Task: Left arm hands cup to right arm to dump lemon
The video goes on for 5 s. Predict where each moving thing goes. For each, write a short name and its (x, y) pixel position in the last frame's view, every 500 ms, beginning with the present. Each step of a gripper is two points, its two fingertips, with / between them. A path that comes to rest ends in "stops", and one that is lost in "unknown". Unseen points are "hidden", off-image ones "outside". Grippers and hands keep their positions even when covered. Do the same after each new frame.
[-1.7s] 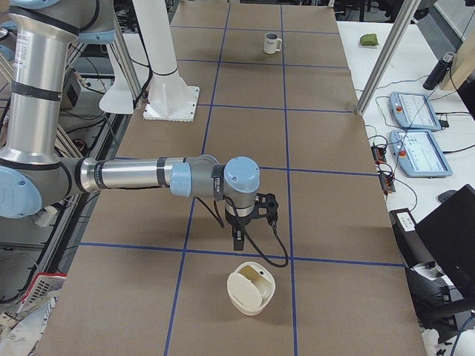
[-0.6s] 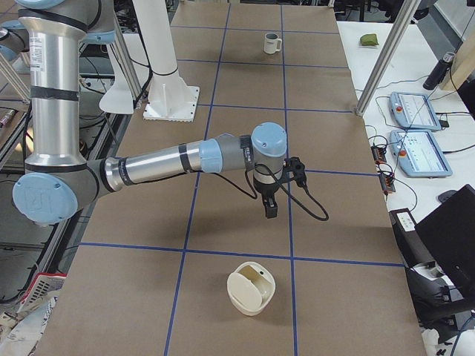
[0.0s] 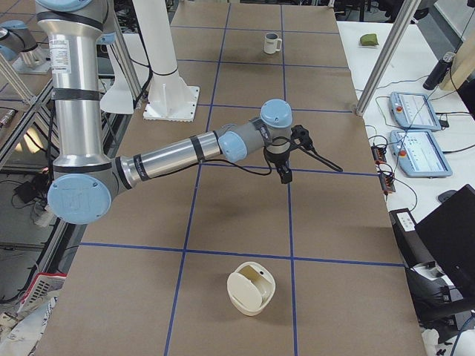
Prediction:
white mug: (272, 44) (272, 44) (272, 44) (272, 44) (272, 43) (275, 42) (289, 39) (303, 36) (302, 45) (299, 56) (292, 63)
robot's left gripper: (271, 1)/(267, 5) (275, 16)/(273, 21) (276, 28)/(275, 35) (275, 34)/(274, 38) (273, 38)/(273, 38) (274, 34)/(274, 35) (288, 28)/(288, 28) (300, 28)/(301, 28) (300, 39)/(300, 39) (297, 50)/(297, 50) (286, 59)/(287, 59)
robot's right gripper: (273, 162)/(284, 181) (277, 145)/(286, 162) (277, 142)/(286, 158) (276, 142)/(286, 158) (276, 142)/(286, 159) (278, 137)/(288, 153) (285, 121)/(296, 135) (292, 96)/(305, 108) (284, 80)/(298, 88) (273, 71)/(287, 77) (271, 69)/(284, 74)

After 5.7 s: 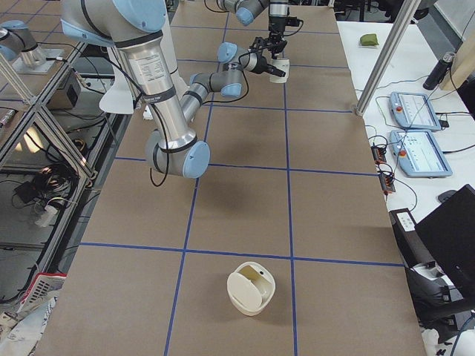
white mug: (279, 70) (277, 70) (275, 70) (273, 71) (276, 75) (284, 81) (291, 86) (289, 103) (285, 124) (280, 145) (275, 176)
robot's left gripper: (274, 64)/(274, 64) (271, 63)/(271, 63) (270, 62)/(270, 62) (269, 61)/(272, 62) (272, 47)/(283, 49) (278, 43)/(286, 45) (279, 39)/(281, 43) (279, 24)/(275, 30) (278, 19)/(273, 25) stops
robot's right gripper: (272, 69)/(285, 75) (271, 71)/(284, 76) (271, 71)/(283, 77) (269, 73)/(280, 77) (269, 76)/(280, 80) (277, 82)/(287, 88) (287, 87)/(296, 96) (286, 90)/(293, 102) (281, 107)/(287, 121) (275, 136)/(281, 153) (274, 170)/(276, 191)

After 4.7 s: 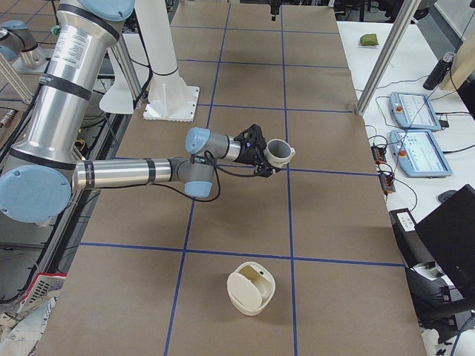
white mug: (278, 154) (272, 191) (267, 208) (262, 222) (259, 232) (260, 232) (260, 232) (260, 232) (260, 232) (260, 227) (259, 222)
yellow-green lemon: hidden (267, 197) (263, 211) (257, 228) (254, 240) hidden hidden hidden hidden hidden hidden
robot's right gripper: (275, 150)/(280, 168) (273, 182)/(273, 205) (269, 208)/(265, 232) (271, 214)/(264, 234) (267, 222)/(259, 235) (272, 225)/(264, 229) (273, 227)/(267, 224) (268, 230)/(263, 222) (269, 230)/(264, 221) (270, 218)/(267, 222) (267, 207)/(266, 225)

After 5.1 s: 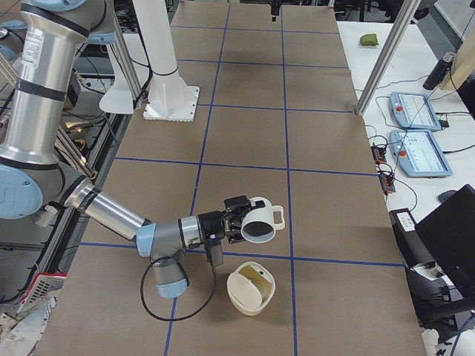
white mug: (259, 220) (253, 214) (260, 200) (279, 180) (301, 158) (322, 137) (317, 125) (310, 113) (303, 101) (303, 92) (303, 83)
robot's left gripper: (277, 18)/(274, 24) (276, 19)/(273, 24) (276, 19)/(273, 24) (276, 18)/(273, 24) (276, 18)/(274, 23) (278, 19)/(280, 22) (279, 24)/(283, 27) (282, 30)/(288, 32) (288, 38)/(296, 42) (290, 43)/(299, 46) (292, 46)/(301, 50)
robot's right gripper: (266, 205)/(265, 225) (257, 198)/(261, 224) (248, 194)/(258, 216) (275, 176)/(285, 197) (306, 156)/(317, 175) (316, 135)/(328, 152) (308, 123)/(321, 136) (302, 112)/(315, 121) (299, 100)/(311, 108) (299, 90)/(309, 96) (300, 84)/(309, 89)

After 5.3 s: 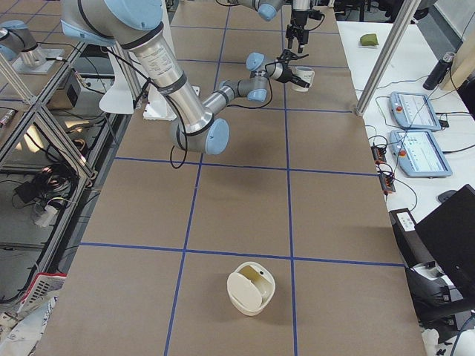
robot's left gripper: (290, 51)/(299, 55) (288, 60)/(297, 64) (290, 65)/(296, 68) (292, 68)/(296, 70) (294, 69)/(295, 69) (294, 69)/(294, 69) (294, 69)/(294, 69) (294, 69)/(294, 69) (294, 69)/(295, 69) (295, 68)/(295, 68) (295, 65)/(296, 65)
robot's right gripper: (299, 80)/(308, 86) (295, 77)/(305, 83) (293, 76)/(302, 82) (293, 77)/(302, 82) (293, 77)/(302, 82) (292, 78)/(302, 84) (291, 78)/(301, 84) (284, 76)/(295, 82) (276, 73)/(287, 80) (284, 78)/(294, 85) (292, 97)/(303, 106)

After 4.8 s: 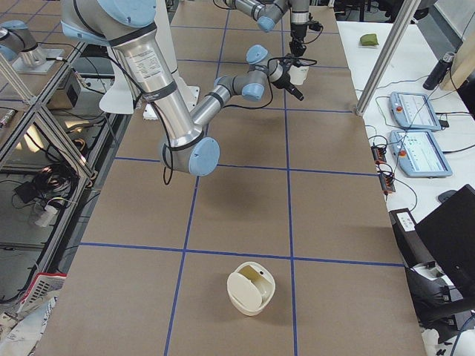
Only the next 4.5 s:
white mug: (298, 73) hidden hidden (268, 39) (267, 40) stops
robot's left gripper: (296, 66)/(296, 66) (294, 62)/(294, 62) (283, 49)/(283, 50) (272, 36)/(272, 36) (268, 33)/(268, 33) (269, 34)/(268, 36) (272, 24)/(269, 31) (272, 8)/(267, 14) outside/(261, 3) outside
robot's right gripper: (291, 90)/(302, 99) (293, 104)/(302, 116) (290, 116)/(298, 128) (297, 127)/(304, 140) (304, 151)/(312, 170) (298, 177)/(307, 197) (287, 195)/(293, 216) (278, 206)/(284, 228) (279, 210)/(284, 233) (277, 218)/(281, 243)

